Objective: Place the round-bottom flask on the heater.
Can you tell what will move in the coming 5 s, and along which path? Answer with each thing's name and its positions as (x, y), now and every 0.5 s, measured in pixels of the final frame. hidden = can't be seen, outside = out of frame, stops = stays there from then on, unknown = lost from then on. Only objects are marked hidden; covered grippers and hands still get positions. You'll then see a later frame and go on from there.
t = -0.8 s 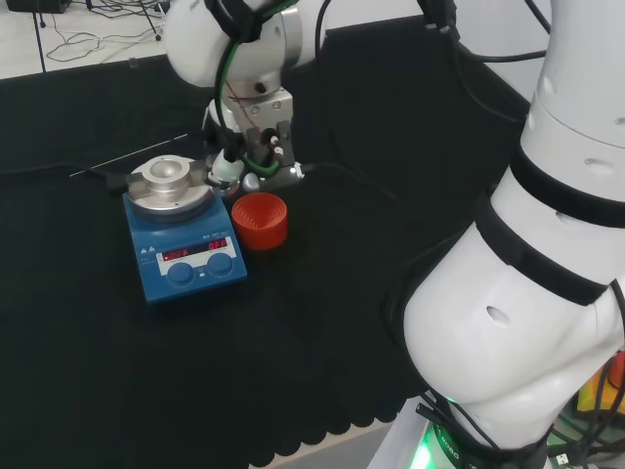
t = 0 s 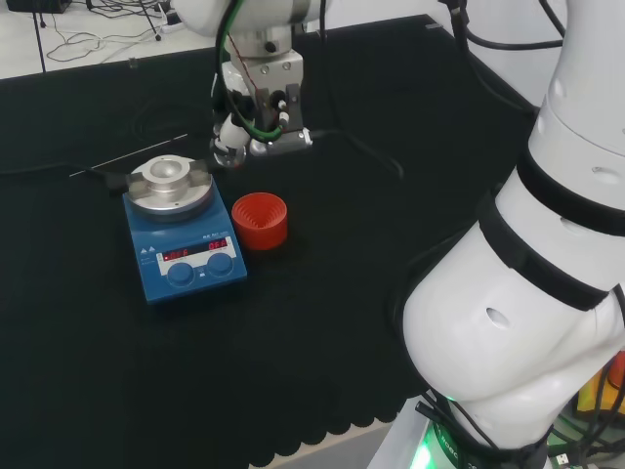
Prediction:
clear glass round-bottom flask: (229, 153) (204, 150) (188, 150) (177, 153) (171, 159) (163, 163) stops
robot's hand: (225, 137) (200, 124) (177, 137) (161, 139) (165, 141) (156, 145) (160, 146) (161, 143) (153, 142) (153, 133) (154, 119)

